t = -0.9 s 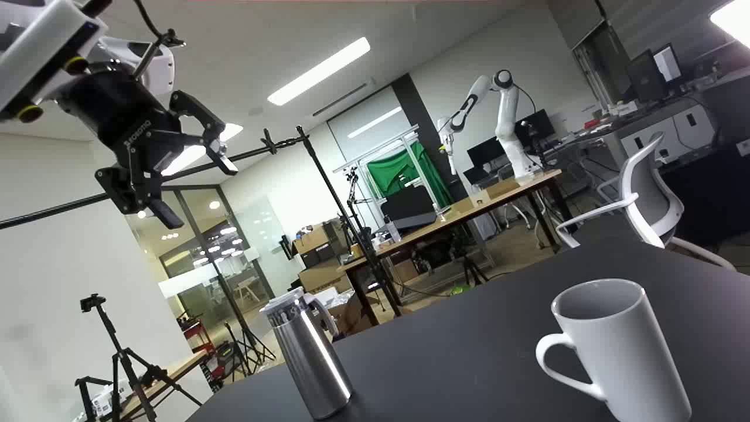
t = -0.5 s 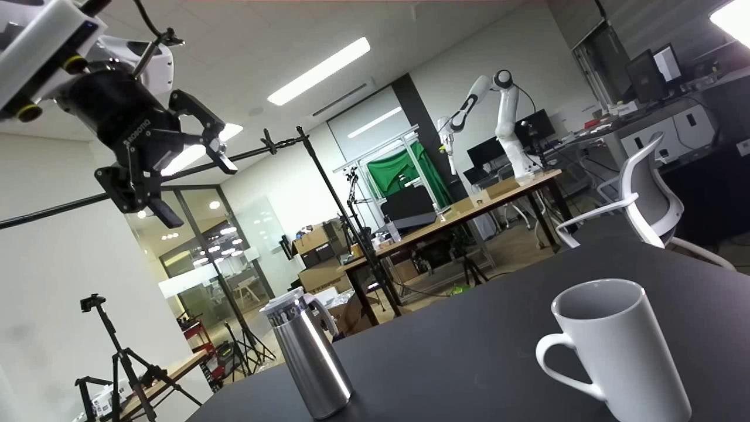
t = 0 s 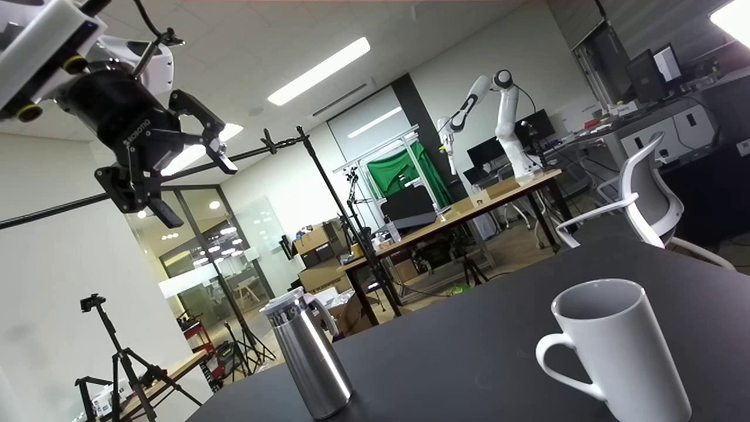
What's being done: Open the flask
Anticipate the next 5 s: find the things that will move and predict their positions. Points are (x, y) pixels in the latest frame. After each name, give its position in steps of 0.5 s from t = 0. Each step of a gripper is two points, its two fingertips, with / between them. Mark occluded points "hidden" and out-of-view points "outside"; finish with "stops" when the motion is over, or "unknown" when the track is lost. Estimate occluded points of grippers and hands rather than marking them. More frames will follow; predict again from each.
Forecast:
gripper: (230, 175)/(180, 224) (230, 175)/(180, 224) (234, 172)/(195, 211) (237, 215)/(223, 226) (228, 238)/(228, 238) (229, 237)/(228, 237) (245, 244)/(245, 244) (271, 271)/(271, 271) (273, 294)/(272, 294) (270, 301)/(269, 301) (270, 302)/(269, 302)

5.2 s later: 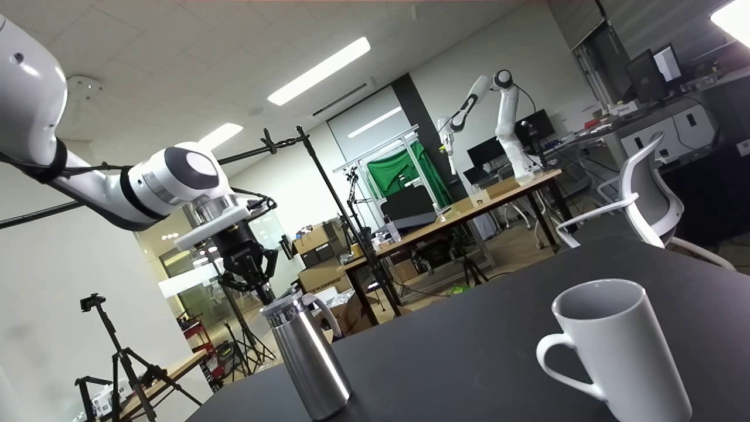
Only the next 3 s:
gripper: (269, 303)/(269, 303) (262, 306)/(262, 306) (262, 301)/(262, 301) (237, 274)/(237, 275) (218, 237)/(202, 243) (222, 209)/(182, 224) (226, 211)/(179, 227)

